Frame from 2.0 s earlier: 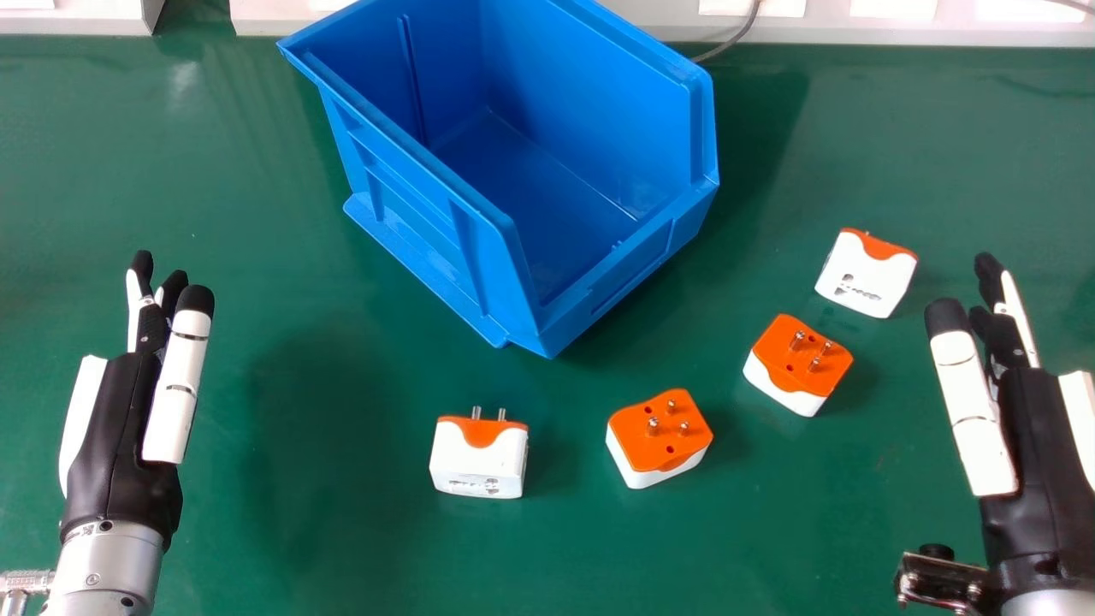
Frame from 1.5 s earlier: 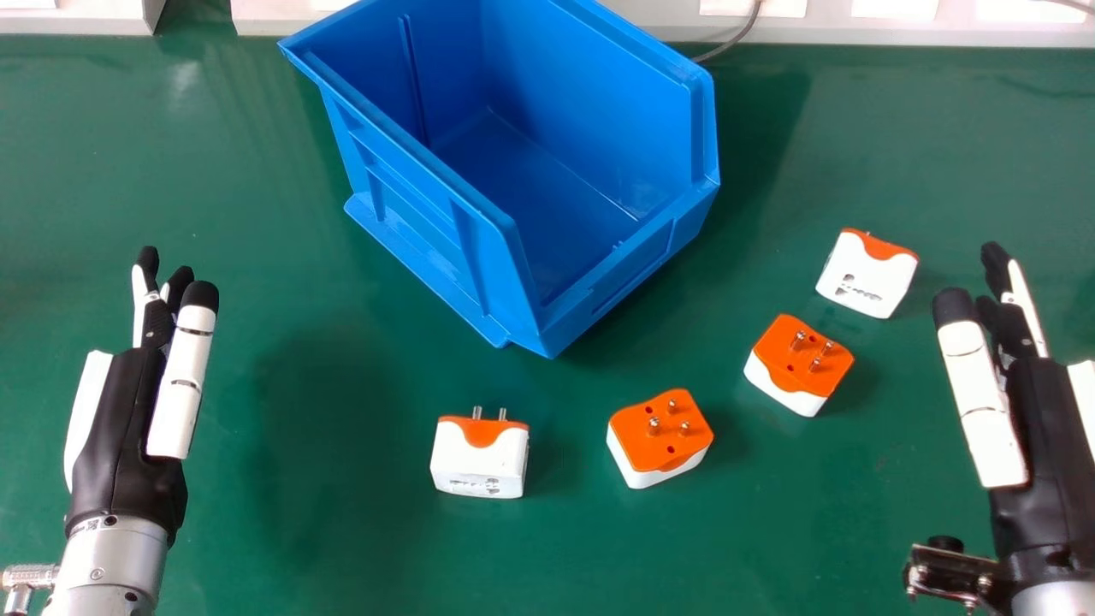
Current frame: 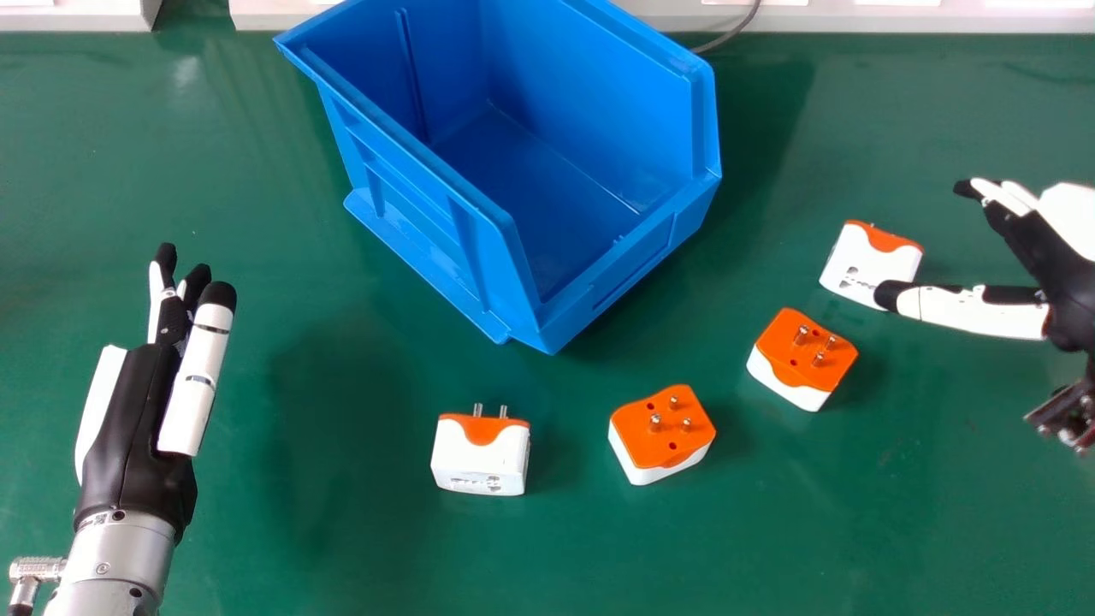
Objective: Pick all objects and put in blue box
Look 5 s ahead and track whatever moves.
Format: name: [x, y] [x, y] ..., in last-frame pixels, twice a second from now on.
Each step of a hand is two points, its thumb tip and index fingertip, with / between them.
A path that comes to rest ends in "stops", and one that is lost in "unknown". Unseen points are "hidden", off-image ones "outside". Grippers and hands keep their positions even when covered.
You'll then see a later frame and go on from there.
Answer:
left robot hand: [219, 291]/[166, 252] [219, 294]/[168, 255] [214, 294]/[163, 255] [207, 301]/[154, 262] [200, 305]/[146, 263] [198, 308]/[142, 261] [196, 314]/[140, 266] [192, 317]/[137, 269] [186, 319]/[133, 270] [180, 323]/[127, 274] [180, 327]/[125, 275]
right robot hand: [883, 294]/[962, 187] [861, 318]/[920, 198] [868, 307]/[927, 197] [870, 316]/[925, 213] [858, 322]/[909, 222] [846, 322]/[895, 222] [844, 317]/[891, 219] [861, 293]/[895, 204] [915, 298]/[911, 223] [915, 298]/[905, 228] [919, 303]/[909, 231]

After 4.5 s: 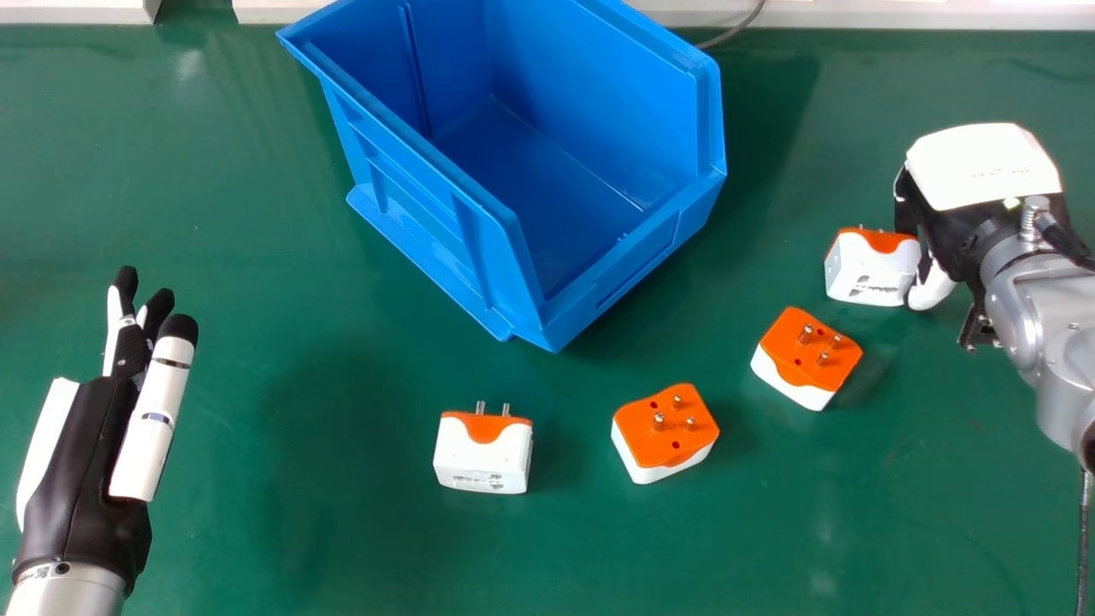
left robot hand: [180, 323]/[127, 274] [180, 327]/[125, 275] [178, 329]/[123, 277] [178, 329]/[120, 277] [178, 325]/[120, 274] [168, 334]/[110, 280] [158, 342]/[100, 286] [141, 354]/[82, 296] [119, 359]/[61, 300] [108, 362]/[48, 303] [105, 367]/[43, 308]
right robot hand: [915, 298]/[905, 228] [919, 303]/[909, 231] [910, 308]/[907, 236] [893, 306]/[902, 231] [857, 303]/[891, 142] [849, 311]/[884, 154] [840, 318]/[876, 167] [834, 320]/[866, 180] [832, 324]/[848, 215] [834, 327]/[839, 244] [835, 325]/[842, 250]

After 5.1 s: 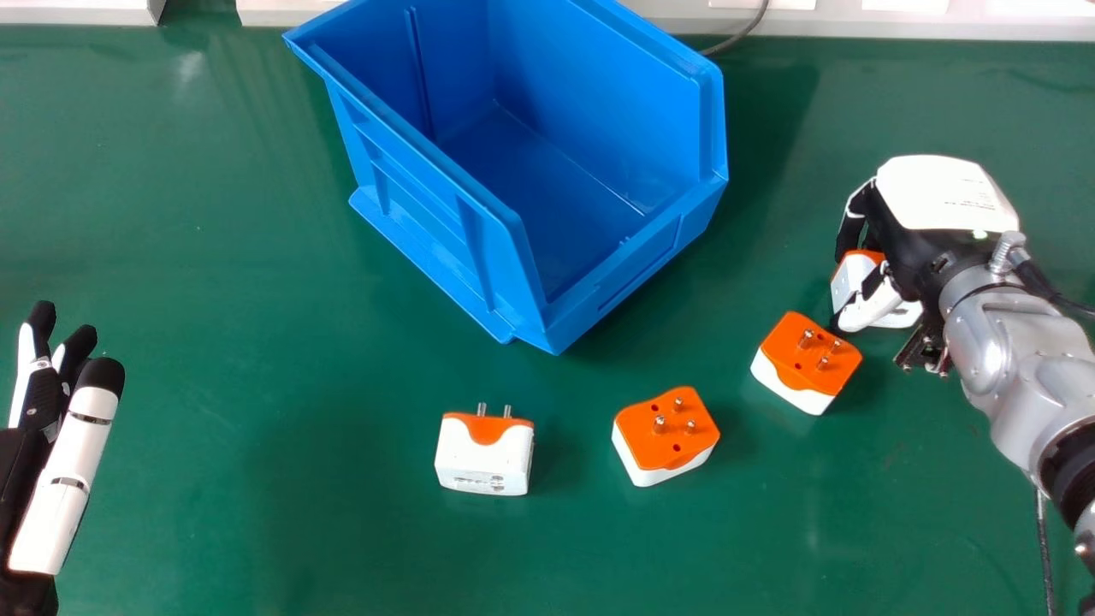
white and orange plug adapter: [879, 287] [891, 264] [856, 218] [809, 174] [712, 135] [615, 96] [560, 93] [515, 134] [529, 170] stops
left robot hand: [104, 368]/[43, 310] [109, 359]/[50, 301] [118, 351]/[60, 294] [128, 343]/[72, 288] [145, 338]/[88, 284] [161, 334]/[105, 280] [169, 330]/[112, 276] [175, 324]/[118, 270] [191, 312]/[130, 259] [221, 296]/[161, 247] [225, 295]/[168, 249]
right robot hand: [835, 325]/[843, 250] [845, 289]/[864, 224] [808, 248]/[835, 173] [759, 208]/[791, 123] [663, 168]/[694, 80] [567, 129]/[597, 38] [519, 101]/[551, 23] [499, 32]/[570, 0] [564, 65]/[655, 11] [674, 213]/[805, 65] [737, 331]/[867, 185]

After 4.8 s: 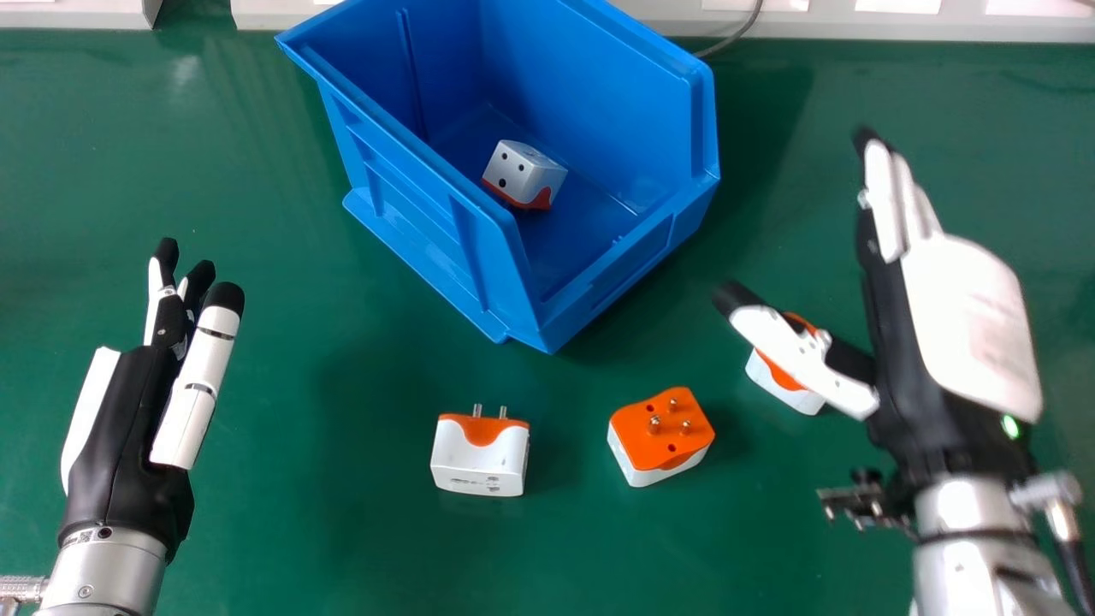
white and orange plug adapter: [801, 361] [801, 361] [801, 361] [801, 361] [801, 361] [812, 356] [820, 356] [796, 351] [714, 258] [632, 164] [585, 140]
right robot hand: [724, 296]/[864, 137] [756, 383]/[873, 257] [759, 397]/[858, 275] [761, 411]/[843, 293] [765, 394]/[833, 287] [776, 392]/[843, 307] [786, 394]/[849, 326] [776, 393]/[828, 318] [702, 305]/[741, 213] [627, 216]/[654, 108] [585, 192]/[605, 85]

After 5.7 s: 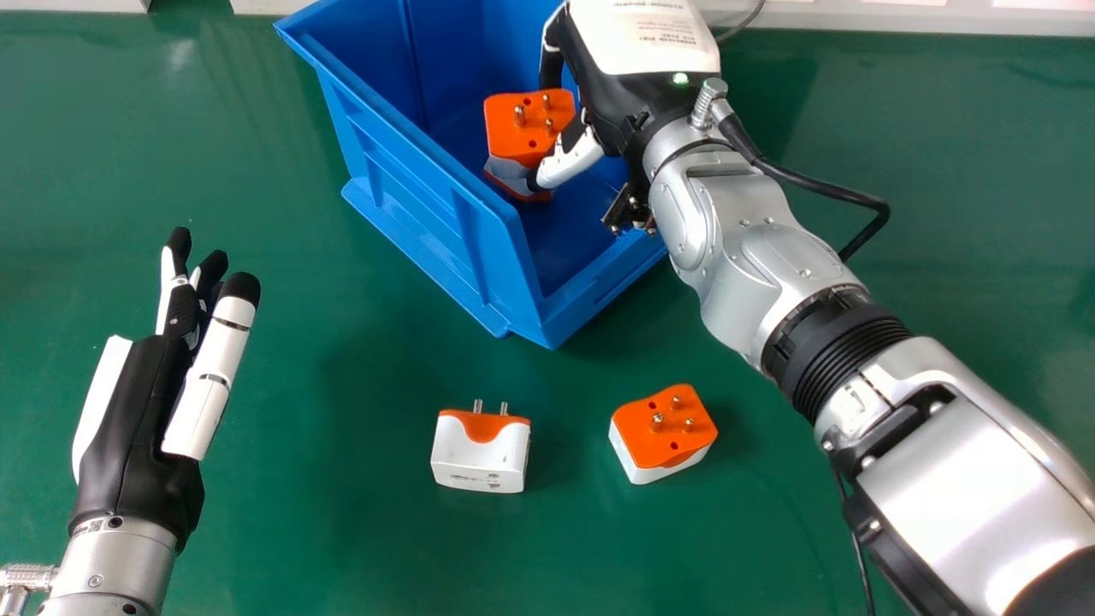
white and orange plug adapter: [530, 132] [540, 139] [550, 146] stops
right robot hand: [536, 180]/[549, 80] [528, 175]/[578, 47] [520, 170]/[608, 13] [571, 248]/[673, 82] [632, 374]/[697, 202] [674, 496]/[679, 311] [678, 504]/[659, 331] [676, 510]/[640, 346] [665, 496]/[642, 369] [658, 464]/[645, 355] [698, 458]/[669, 370]

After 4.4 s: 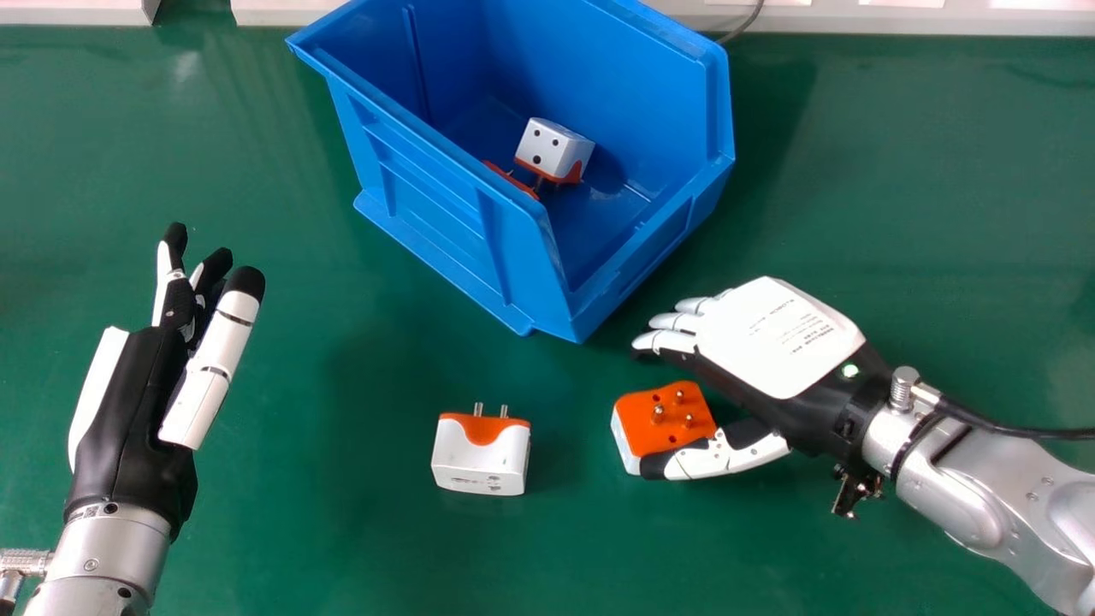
white and orange plug adapter: [664, 428] [674, 423] [689, 414] [731, 362] [708, 193] [669, 91] [605, 88] [578, 90] [576, 109] [568, 141] [576, 178]
left robot hand: [246, 275]/[176, 231] [252, 274]/[175, 224] [255, 273]/[178, 225] [256, 270]/[179, 222] [253, 269]/[175, 220] [252, 273]/[173, 223] [252, 284]/[173, 233] [254, 284]/[173, 232] [264, 284]/[182, 229] [270, 282]/[184, 228] [275, 281]/[188, 231]
right robot hand: [648, 465]/[638, 351] [695, 460]/[671, 371] [717, 449]/[679, 361] [752, 404]/[729, 306] [723, 242]/[715, 133] [683, 143]/[681, 30] [629, 136]/[617, 31] [602, 135]/[592, 33] [605, 152]/[591, 51] [599, 175]/[606, 61] [616, 201]/[665, 58]

